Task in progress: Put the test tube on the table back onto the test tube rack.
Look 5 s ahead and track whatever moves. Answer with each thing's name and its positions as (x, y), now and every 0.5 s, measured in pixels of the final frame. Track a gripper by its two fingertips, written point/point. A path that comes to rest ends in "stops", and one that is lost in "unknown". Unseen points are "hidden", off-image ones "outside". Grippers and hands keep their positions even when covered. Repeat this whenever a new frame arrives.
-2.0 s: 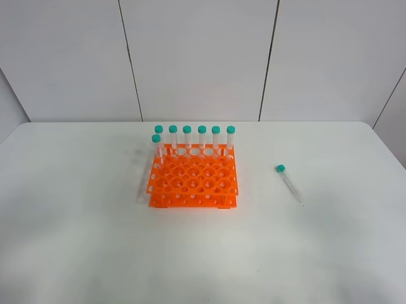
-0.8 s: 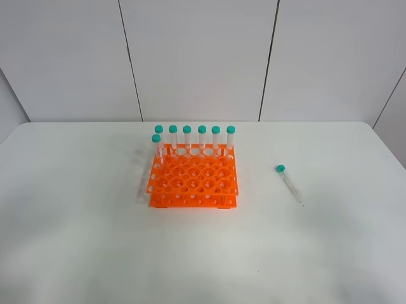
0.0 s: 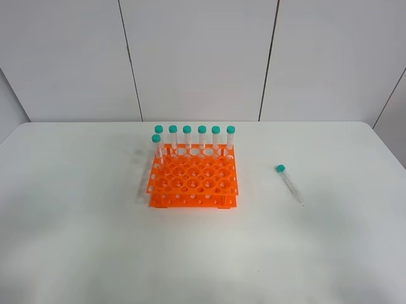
clear test tube with green cap: (290, 184) (290, 184) (290, 184) (290, 184) (290, 184) (290, 184) (290, 184) (290, 184) (290, 184) (291, 184) (291, 170)
right gripper: outside outside (344, 146)/(384, 143) (312, 165)/(341, 164) (286, 185)/(308, 182) (287, 190)/(310, 185) (286, 196)/(310, 192) (286, 198)/(309, 194) (289, 197)/(305, 194) (294, 196)/(301, 195) (296, 186)/(304, 184)

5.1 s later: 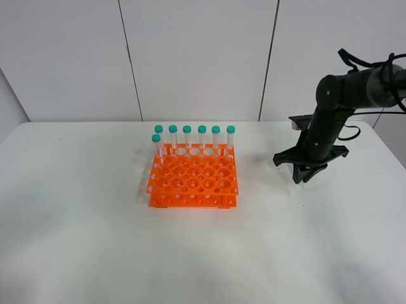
clear test tube with green cap: (291, 167) (287, 114) (232, 96) (196, 111) (160, 126) (189, 153) (212, 167) (214, 169) (215, 169) (216, 159) (216, 151)
right gripper: (296, 183)/(304, 182) (290, 130)/(297, 129) (237, 116)/(242, 113) (200, 132)/(208, 127) (163, 149)/(173, 141) (191, 176)/(200, 166) (214, 190)/(223, 180) (216, 192)/(225, 182) (217, 193)/(227, 183) (216, 185)/(226, 175) (214, 177)/(225, 167)

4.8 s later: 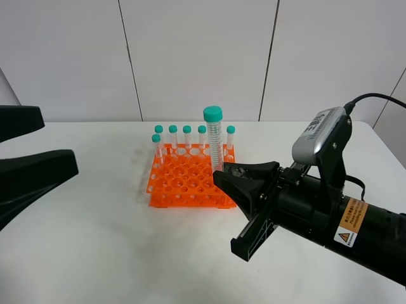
clear test tube with green cap: (216, 151) (216, 151) (216, 153) (217, 154) (218, 147) (219, 139) (219, 134) stops
left gripper: (75, 162)/(42, 117) (133, 144)/(96, 109) (183, 144)/(148, 106) (222, 123)/(187, 92) (228, 117)/(193, 88) (235, 111)/(198, 84) (236, 110)/(199, 83) (236, 110)/(199, 83) (247, 105)/(211, 78) (249, 104)/(214, 78) (248, 101)/(214, 76)
right gripper: (214, 177)/(225, 167) (214, 177)/(225, 167) (215, 179)/(225, 169) (216, 181)/(226, 171) (215, 174)/(226, 165) (215, 167)/(225, 158) (215, 163)/(226, 154) stops

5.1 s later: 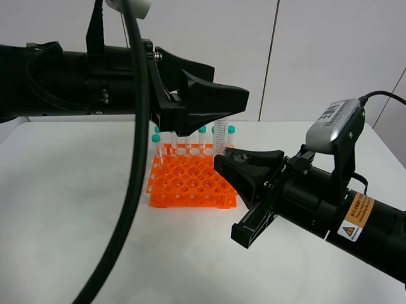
clear test tube with green cap: (220, 132) (220, 130) (226, 125) (223, 125) (223, 124) (222, 122) (221, 121) (218, 119) (218, 119) (221, 121) (223, 122)
left gripper: (247, 101)/(214, 76) (239, 95)/(220, 80) (237, 93)/(223, 82) (238, 94)/(225, 82) (238, 93)/(228, 83) (237, 92)/(229, 84) (236, 92)/(227, 83) (232, 91)/(223, 82) (233, 91)/(223, 83) (235, 92)/(226, 83) (238, 92)/(229, 84)
right gripper: (215, 162)/(226, 153) (216, 161)/(226, 152) (220, 156)/(231, 148) (218, 158)/(228, 149) (218, 156)/(228, 148) (214, 158)/(234, 143) (210, 167)/(247, 142) (221, 184)/(258, 163) (234, 195)/(271, 176) (254, 204)/(289, 188) (279, 210)/(296, 203)

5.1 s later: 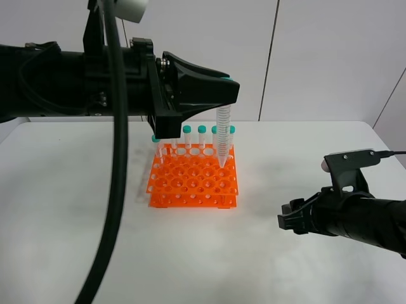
right gripper: (284, 211)/(296, 205) (291, 205)/(304, 210) (310, 222)/(333, 228) (325, 209)/(352, 213) (344, 212)/(373, 213) (358, 213)/(384, 214) (374, 218)/(395, 217) (391, 221)/(405, 219) outside outside outside

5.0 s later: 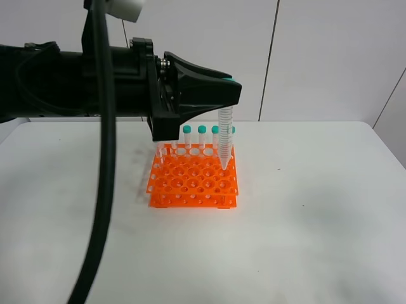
clear test tube with green cap: (225, 123) (225, 123) (224, 123) (221, 122) (212, 119) (203, 116) (191, 116) (180, 117) (174, 117) (174, 124) (173, 131)
left gripper: (240, 94)/(232, 85) (239, 93)/(230, 85) (239, 93)/(230, 85) (235, 93)/(227, 84) (223, 95)/(217, 85) (211, 96)/(207, 85) (198, 100)/(194, 90) (185, 102)/(180, 94) (177, 101)/(171, 94) (177, 110)/(170, 103) (177, 118)/(170, 111)

